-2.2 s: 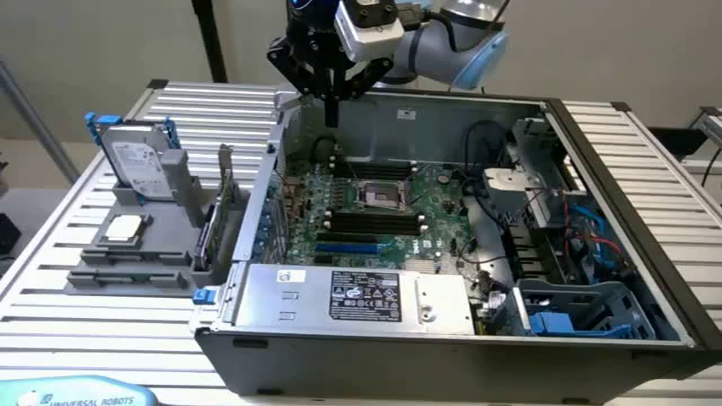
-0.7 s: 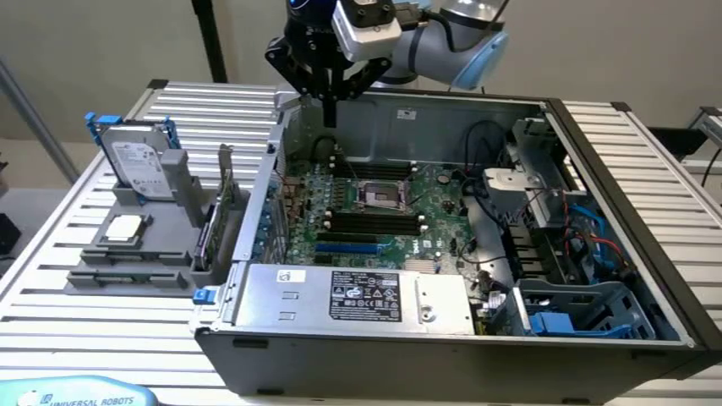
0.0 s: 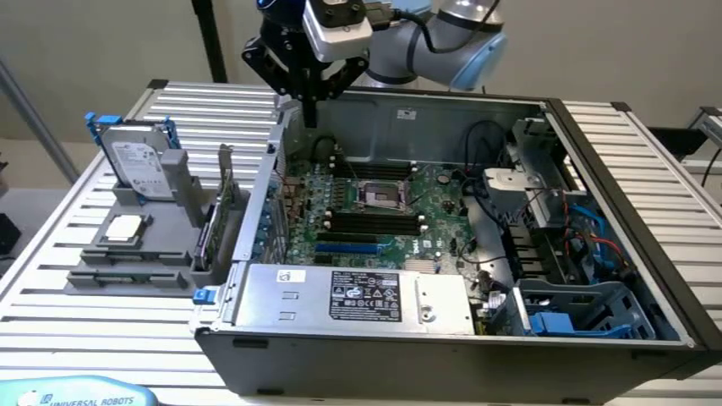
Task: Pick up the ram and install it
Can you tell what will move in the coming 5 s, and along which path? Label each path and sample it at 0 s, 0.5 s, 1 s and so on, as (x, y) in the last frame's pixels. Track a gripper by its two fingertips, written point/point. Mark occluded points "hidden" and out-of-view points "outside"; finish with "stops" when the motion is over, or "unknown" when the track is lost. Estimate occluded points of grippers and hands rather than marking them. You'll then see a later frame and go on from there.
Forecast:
gripper: (314, 123)/(314, 123) (295, 123)/(294, 123) (275, 124)/(275, 124) (255, 125)/(255, 125) (235, 125)/(234, 125) (214, 125)/(214, 125) (194, 126)/(194, 126) (173, 127)/(173, 127) (153, 128)/(153, 128) (133, 129)/(132, 129) (112, 131)/(112, 131)

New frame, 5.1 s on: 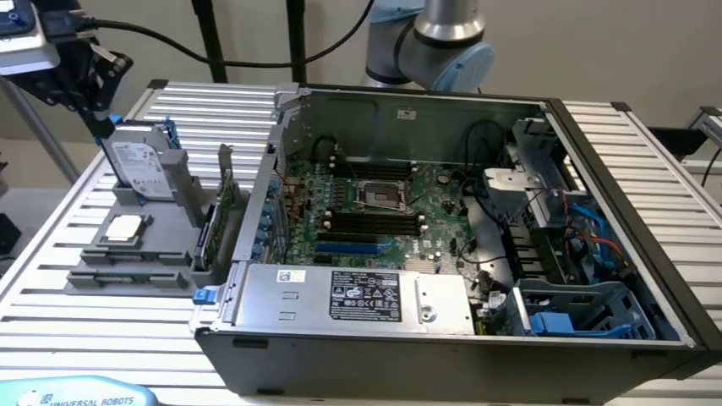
gripper: (108, 132)/(108, 132) (93, 140)/(92, 140) (88, 149)/(88, 149) (87, 151)/(87, 151) (87, 151)/(87, 151) (87, 151)/(87, 151) (87, 152)/(87, 152) (85, 154)/(85, 154) stops

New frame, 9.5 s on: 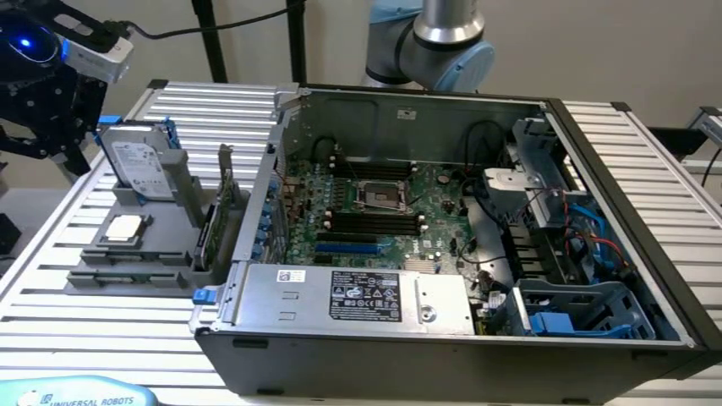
gripper: (80, 169)/(80, 169) (80, 170)/(80, 170) (81, 172)/(80, 172) (81, 173)/(81, 174) (82, 177)/(81, 177) (80, 188)/(80, 189) (79, 198)/(79, 199) (80, 205)/(80, 205) (83, 210)/(83, 211) (92, 210)/(82, 223) (97, 213)/(85, 230)

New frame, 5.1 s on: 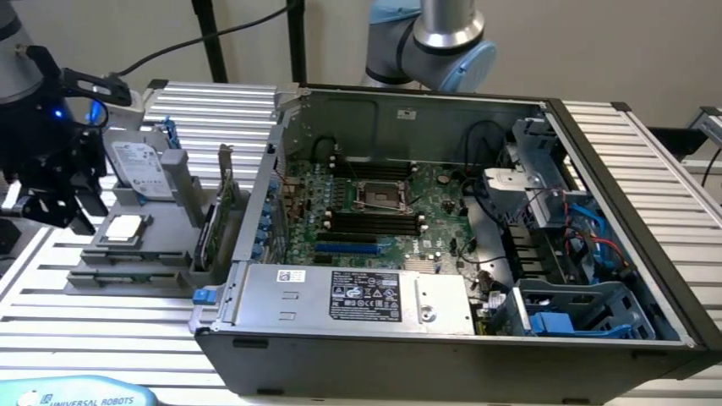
gripper: (98, 214)/(86, 231) (103, 220)/(92, 237) (108, 226)/(97, 244) (112, 232)/(101, 250) (115, 238)/(105, 256) (117, 243)/(108, 261) (120, 248)/(111, 266) (123, 252)/(114, 270) (125, 256)/(117, 274) (127, 260)/(120, 278) (130, 264)/(122, 282)

